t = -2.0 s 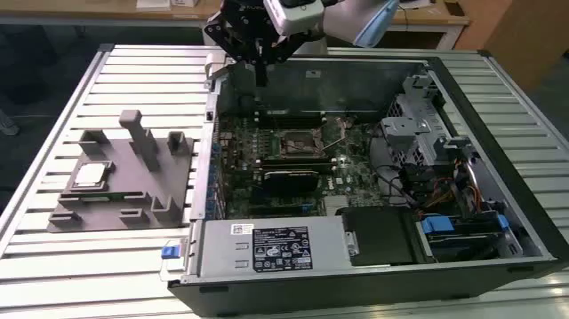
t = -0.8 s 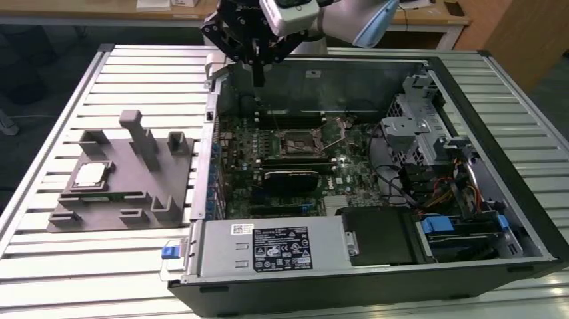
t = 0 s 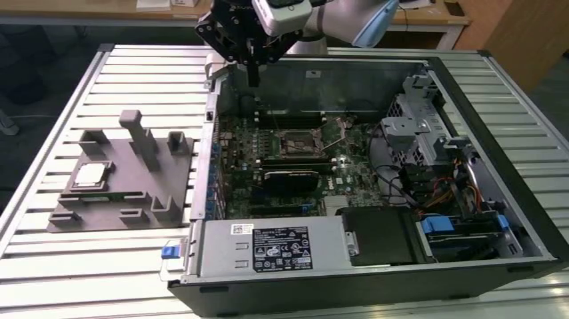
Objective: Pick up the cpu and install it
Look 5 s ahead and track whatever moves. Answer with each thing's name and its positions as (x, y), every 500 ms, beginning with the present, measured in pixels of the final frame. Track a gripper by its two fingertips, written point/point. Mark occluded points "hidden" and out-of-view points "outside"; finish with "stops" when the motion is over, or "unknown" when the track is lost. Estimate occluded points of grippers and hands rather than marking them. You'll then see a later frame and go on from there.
gripper: (255, 83)/(255, 83) (251, 83)/(251, 83) (247, 83)/(247, 83) (243, 84)/(243, 84) (239, 84)/(239, 84) (234, 84)/(234, 84) (229, 84)/(229, 84) (223, 84)/(223, 84) (217, 84)/(217, 84) (212, 85)/(211, 84) (205, 85)/(204, 85)

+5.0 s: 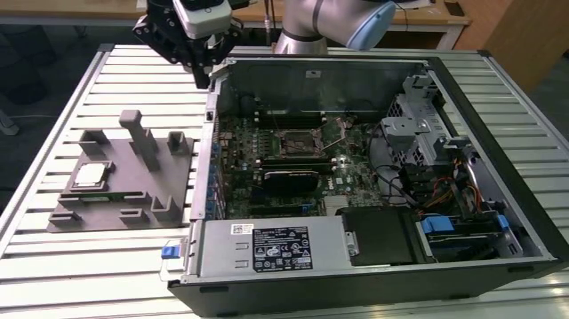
gripper: (205, 85)/(204, 85) (197, 85)/(197, 85) (190, 86)/(189, 86) (182, 87)/(181, 87) (173, 88)/(173, 88) (165, 89)/(164, 89) (156, 89)/(156, 89) (149, 90)/(149, 90) (142, 92)/(142, 92) (136, 93)/(135, 93) (130, 95)/(129, 95)

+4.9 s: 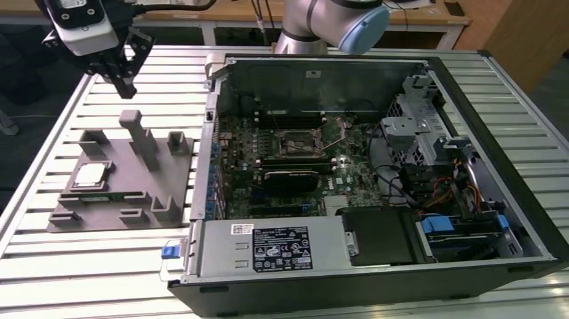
gripper: (131, 95)/(130, 95) (124, 98)/(124, 98) (117, 101)/(116, 101) (110, 105)/(109, 105) (102, 108)/(102, 108) (96, 112)/(96, 112) (92, 114)/(92, 114) (89, 117)/(89, 117) (88, 118)/(88, 118) stops

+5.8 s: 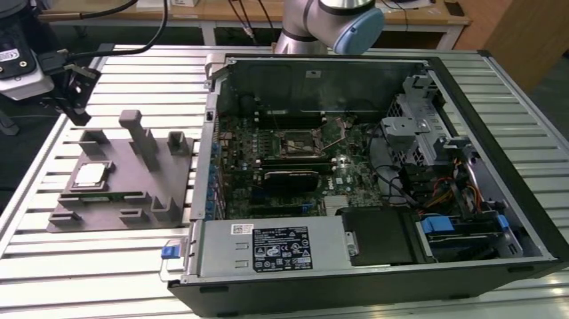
gripper: (85, 121)/(85, 121) (86, 124)/(85, 124) (84, 127)/(84, 127) (82, 131)/(82, 131) (82, 134)/(81, 134) (82, 137)/(82, 137) (83, 141)/(83, 141) (84, 145)/(83, 145) (83, 148)/(83, 148) (83, 152)/(83, 152) (84, 157)/(83, 157)

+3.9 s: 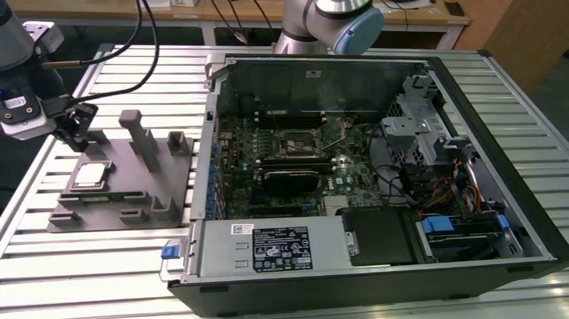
gripper: (83, 148)/(83, 148) (83, 152)/(83, 152) (84, 156)/(83, 156) (85, 160)/(85, 160) (87, 163)/(87, 163) (89, 167)/(88, 167) (90, 170)/(89, 170) stops

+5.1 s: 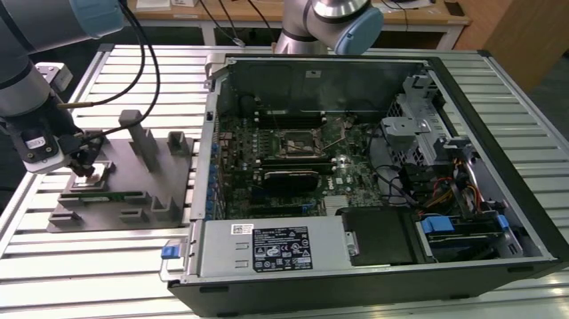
gripper: (90, 173)/(87, 172) (96, 172)/(80, 172) (99, 172)/(77, 172) (101, 172)/(76, 172) (103, 173)/(79, 173) stops

